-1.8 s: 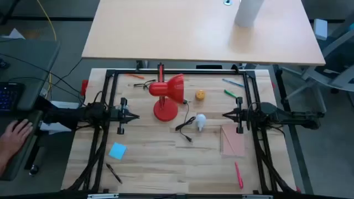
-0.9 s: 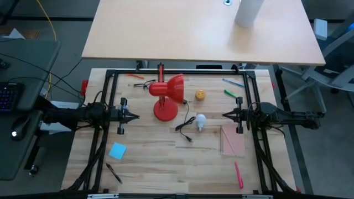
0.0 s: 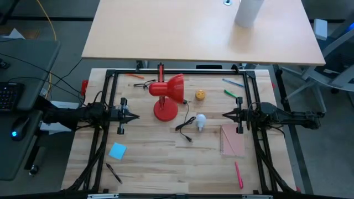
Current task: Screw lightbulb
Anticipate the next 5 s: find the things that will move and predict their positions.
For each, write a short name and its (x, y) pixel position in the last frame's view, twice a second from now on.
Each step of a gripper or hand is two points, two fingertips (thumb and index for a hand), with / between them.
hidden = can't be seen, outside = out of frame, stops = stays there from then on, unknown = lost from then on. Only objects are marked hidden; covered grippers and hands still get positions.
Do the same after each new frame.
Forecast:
human hand: outside outside outside outside outside outside (2, 150)/(12, 145) (9, 130)/(19, 123) (11, 124)/(21, 117) (10, 126)/(19, 118) outside

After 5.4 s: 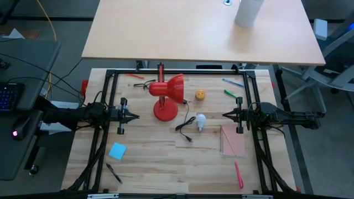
robot's right gripper: (222, 115)/(222, 115) (222, 115)/(222, 115) (222, 115)/(222, 115) (222, 115)/(222, 115) (222, 115)/(222, 115) (222, 115)/(222, 115) (222, 115)/(222, 115) (222, 115)/(222, 115) (222, 115)/(222, 115) (222, 115)/(222, 115) (237, 99)/(237, 99)

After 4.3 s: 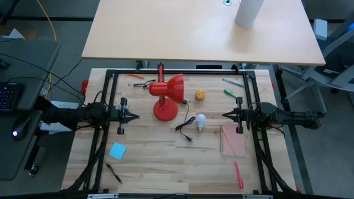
robot's left gripper: (139, 117)/(139, 117) (139, 117)/(139, 117) (139, 117)/(139, 117) (139, 117)/(139, 117) (139, 116)/(139, 116) (118, 98)/(118, 98) (125, 87)/(125, 87) (130, 81)/(131, 83) (134, 87)/(138, 90) (135, 94)/(140, 97) (135, 95)/(139, 98)
robot's right gripper: (222, 115)/(222, 115) (230, 108)/(230, 108) (241, 99)/(241, 99) (237, 88)/(237, 88) (225, 79)/(225, 79) (225, 83)/(225, 83) (222, 90)/(222, 90) (220, 89)/(220, 89) (203, 114)/(206, 111) (204, 131)/(212, 127) (204, 133)/(212, 131)

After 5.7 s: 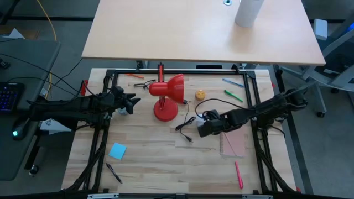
white lightbulb: (201, 122) (201, 122) (201, 121) (202, 117) (211, 98) (220, 63) (208, 46) (199, 41) (197, 44) (194, 62) (189, 78)
robot's left gripper: (135, 95)/(139, 98) (135, 95)/(139, 98) (135, 96)/(139, 99) (141, 102)/(144, 104) (132, 83)/(127, 87) (136, 67)/(137, 77) (167, 53)/(175, 65) (174, 51)/(183, 60) (174, 49)/(183, 59) (156, 43)/(160, 56) (168, 66)/(163, 77)
robot's right gripper: (201, 131)/(211, 128) (198, 126)/(209, 125) (194, 122)/(205, 123) (198, 122)/(204, 122) (205, 98)/(210, 97) (211, 65)/(215, 60) (198, 43)/(202, 36) (189, 41)/(194, 35) (186, 44)/(190, 39) (189, 71)/(192, 61) (182, 87)/(183, 76)

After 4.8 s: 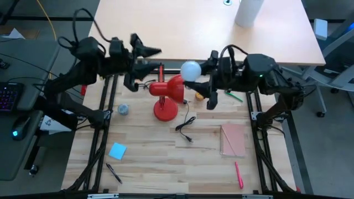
white lightbulb: (191, 72) (186, 86) (174, 89) (170, 89) (167, 90) (165, 85) (164, 84) (166, 84) stops
robot's left gripper: (162, 52)/(161, 63) (169, 65)/(163, 79) (170, 67)/(165, 80) (171, 76)/(165, 89) (171, 82)/(165, 96) (163, 76)/(159, 90) (161, 74)/(158, 89) (163, 74)/(158, 94) (163, 72)/(159, 94) (170, 72)/(166, 95) (171, 70)/(167, 92)
robot's right gripper: (183, 83)/(184, 71) (179, 97)/(179, 84) (167, 98)/(168, 86) (163, 98)/(165, 86) (162, 96)/(165, 84) (162, 92)/(165, 81) stops

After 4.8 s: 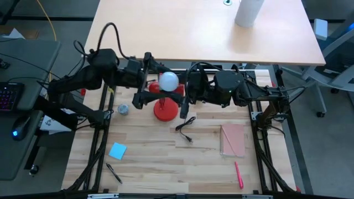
white lightbulb: (169, 82) (165, 82) (165, 82) (165, 81) (163, 74) (158, 62) (153, 48) (152, 42) (152, 45) (153, 48) (153, 49)
robot's left gripper: (172, 71)/(168, 93) (171, 69)/(168, 91) (171, 68)/(168, 91) (171, 71)/(169, 88) (169, 67)/(168, 80) (147, 46)/(147, 59) (143, 35)/(135, 38) (159, 31)/(151, 32) (162, 39)/(155, 44) stops
robot's right gripper: (161, 90)/(165, 78) (161, 91)/(165, 79) (161, 92)/(164, 80) (161, 92)/(164, 80) (161, 92)/(165, 80) (168, 88)/(172, 77) (167, 75)/(172, 62) (168, 68)/(175, 56) (175, 67)/(182, 55) (178, 69)/(185, 57) (178, 69)/(185, 57)

